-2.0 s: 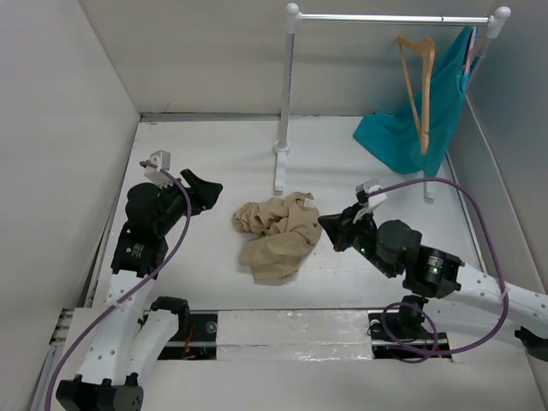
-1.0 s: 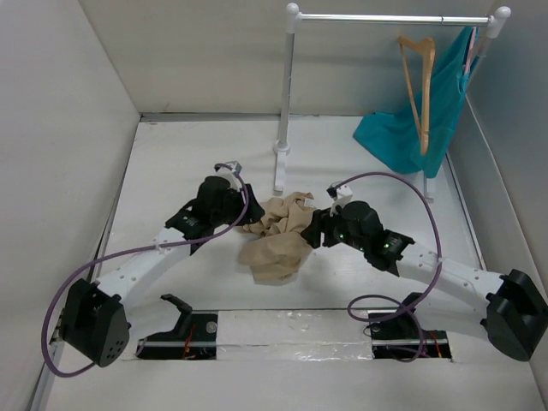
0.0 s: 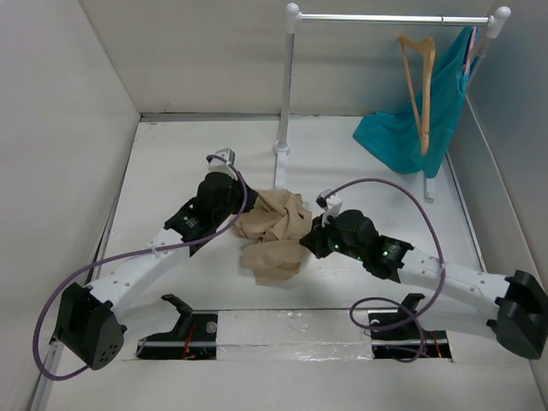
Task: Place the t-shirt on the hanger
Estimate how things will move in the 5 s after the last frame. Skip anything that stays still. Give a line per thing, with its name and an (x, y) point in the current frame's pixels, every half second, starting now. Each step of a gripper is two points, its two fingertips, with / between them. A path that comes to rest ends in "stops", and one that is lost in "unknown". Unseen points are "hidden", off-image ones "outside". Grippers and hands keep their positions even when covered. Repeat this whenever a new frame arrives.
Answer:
tan t-shirt: (274, 233) (268, 242) (262, 252) (261, 258) stops
robot's left gripper: (253, 193)/(256, 192) (212, 164)/(215, 163) (198, 194)/(201, 193) (243, 187)/(248, 187) (272, 224)/(286, 228) (270, 222)/(283, 226) (272, 224)/(275, 225) (268, 224)/(272, 225) (251, 227)/(254, 227) (246, 235)/(249, 235) (249, 229)/(252, 229)
robot's right gripper: (299, 242)/(299, 242) (300, 303)/(300, 303) (296, 284)/(304, 275) (311, 232)/(311, 232) (330, 225)/(330, 225) (326, 231)/(327, 231) (323, 233)/(324, 232) (321, 233)/(323, 232) (303, 238)/(303, 238) (271, 247)/(280, 240) (265, 225)/(265, 225)

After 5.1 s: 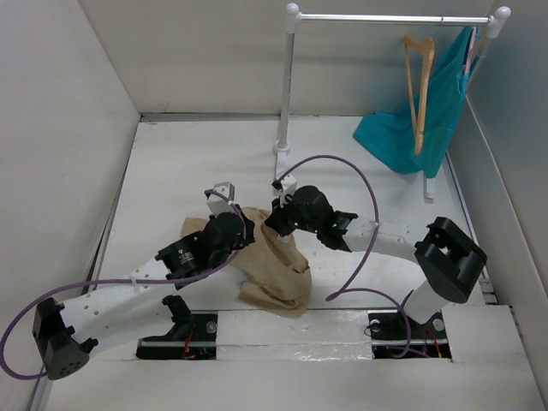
tan t-shirt: (260, 258) (270, 249) (279, 240) (289, 231) (296, 224) stops
robot's left gripper: (249, 222)/(253, 222) (239, 105)/(242, 104) (258, 163)/(261, 163) (273, 187)/(287, 192) (293, 187)/(303, 191) (294, 185)/(307, 191) (300, 185)/(312, 192) (300, 180)/(312, 185) (310, 190)/(322, 196) (306, 190)/(318, 196) (309, 183)/(313, 185)
robot's right gripper: (266, 220)/(266, 220) (285, 125)/(285, 125) (289, 167)/(289, 167) (300, 171)/(300, 171) (311, 172)/(311, 172) (322, 176)/(322, 176) (326, 177)/(326, 177) stops

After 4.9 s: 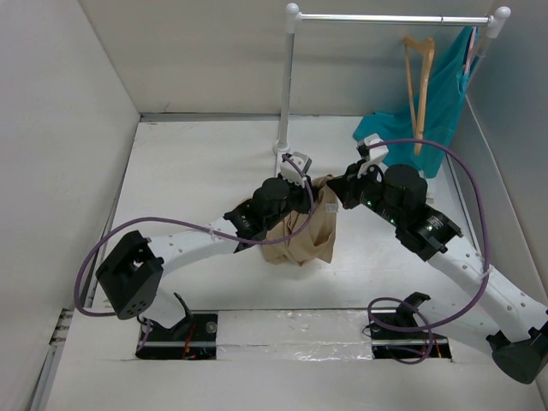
tan t-shirt: (300, 226) (292, 226) (283, 227) (277, 235) stops
wooden hanger: (420, 83) (420, 83) (420, 83) (420, 83) (420, 83) (420, 83) (420, 83) (420, 83) (420, 83) (421, 82) (429, 75)
robot's left gripper: (312, 186)/(317, 188) (260, 169)/(264, 169) (272, 171)/(276, 172) (307, 204)/(311, 205) (314, 201)/(318, 202) (317, 206)/(321, 208) stops
robot's right gripper: (327, 181)/(327, 181) (291, 157)/(291, 157) (319, 155)/(319, 155) (341, 184)/(341, 184) (361, 168)/(361, 168) (415, 57)/(436, 61) (419, 61)/(441, 66) (418, 76)/(429, 78) (420, 81)/(423, 82) (421, 81)/(423, 82) (428, 73)/(431, 73)

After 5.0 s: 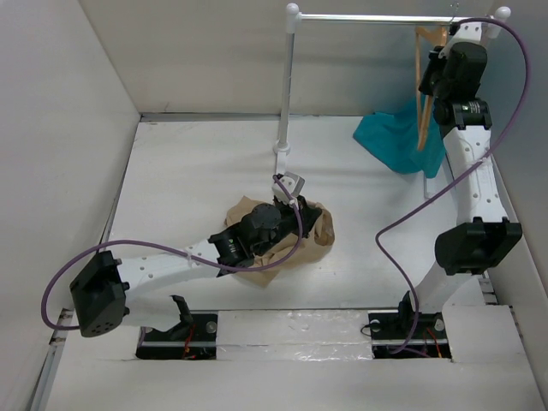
tan t-shirt: (277, 237) (277, 237) (281, 235) (278, 232) (276, 229) (275, 225) (266, 213) (267, 194) (268, 181) (268, 178) (266, 184)
wooden hanger: (429, 75) (425, 100) (378, 152) (373, 201) (372, 241) (355, 226) (294, 206) (280, 173) (287, 161) (289, 160) (287, 165)
robot's left gripper: (318, 208)/(321, 209) (316, 206)/(320, 208) (297, 184)/(301, 185) (288, 172)/(291, 172) (288, 169)/(291, 170) (287, 172)/(290, 173) (290, 176)/(293, 177) (289, 172)/(292, 173) (267, 153)/(281, 156) (257, 138)/(286, 129) (257, 129)/(281, 114)
robot's right gripper: (428, 72)/(431, 73) (422, 97)/(425, 97) (378, 151)/(381, 151) (379, 224)/(381, 223) (366, 241)/(368, 240) (351, 225)/(353, 224) (296, 206)/(297, 204) (275, 176)/(277, 175) (290, 164)/(292, 163) (292, 169)/(293, 168) (288, 172)/(290, 171)

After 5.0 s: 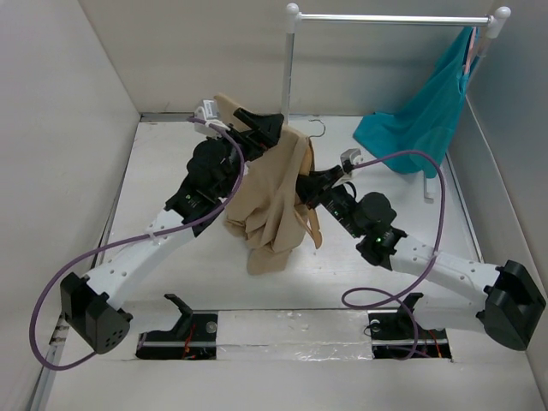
tan t-shirt: (266, 184) (265, 190) (265, 195) (265, 196) (264, 195) (261, 190) (264, 190) (263, 190) (264, 182) (265, 175) (269, 200)
wooden hanger: (287, 165) (278, 162) (271, 166) (269, 162) (265, 157) (257, 147) (265, 150) (264, 149) (259, 142) (254, 135) (265, 174)
robot's left gripper: (257, 129)/(281, 114) (274, 131)/(289, 121) (274, 141)/(290, 128) (282, 145)/(289, 138) (274, 147)/(281, 140) (266, 142)/(271, 135) (268, 144)/(272, 138) (266, 144)/(270, 138) (251, 125)/(255, 118) (258, 122)/(261, 116) (260, 165)/(263, 161)
robot's right gripper: (288, 172)/(290, 171) (278, 171)/(280, 170) (272, 178)/(274, 177) (277, 178)/(279, 176) (272, 185)/(287, 174) (306, 205)/(306, 205) (295, 221)/(305, 212) (294, 216)/(294, 216) (291, 230)/(291, 230) (292, 241)/(292, 241) (269, 227)/(269, 227)

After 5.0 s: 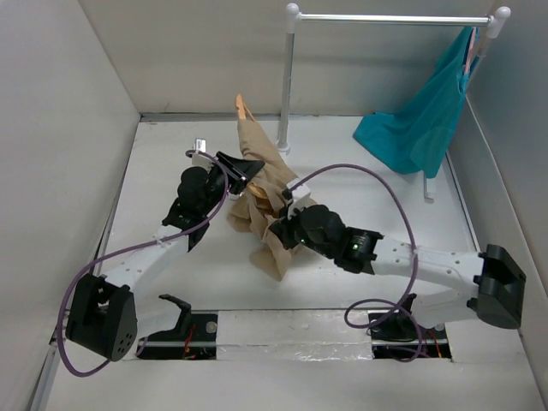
tan t-shirt: (269, 200) (274, 206) (276, 208) (277, 210) (282, 212) (283, 211) (282, 210) (281, 209) (282, 205) (281, 201) (285, 202)
wooden hanger: (265, 174) (267, 176) (269, 178) (271, 180) (277, 180) (277, 179) (273, 178) (272, 180) (269, 178) (269, 177) (276, 180)
robot's left gripper: (260, 165)/(263, 161) (264, 166)/(266, 162) (265, 170)/(267, 166) (266, 172)/(268, 167) (266, 172)/(269, 168) (266, 172)/(268, 168) (267, 171)/(269, 167) (265, 173)/(268, 170) (261, 176)/(265, 173) (261, 177)/(265, 174) (271, 184)/(275, 181)
robot's right gripper: (269, 227)/(269, 227) (289, 227)/(289, 227) (265, 217)/(267, 214) (255, 204)/(257, 200) (254, 204)/(258, 199) (262, 202)/(264, 199) (283, 210)/(293, 201) (294, 207)/(304, 200) (300, 188)/(300, 188) (293, 153)/(293, 153) (282, 146)/(282, 146)

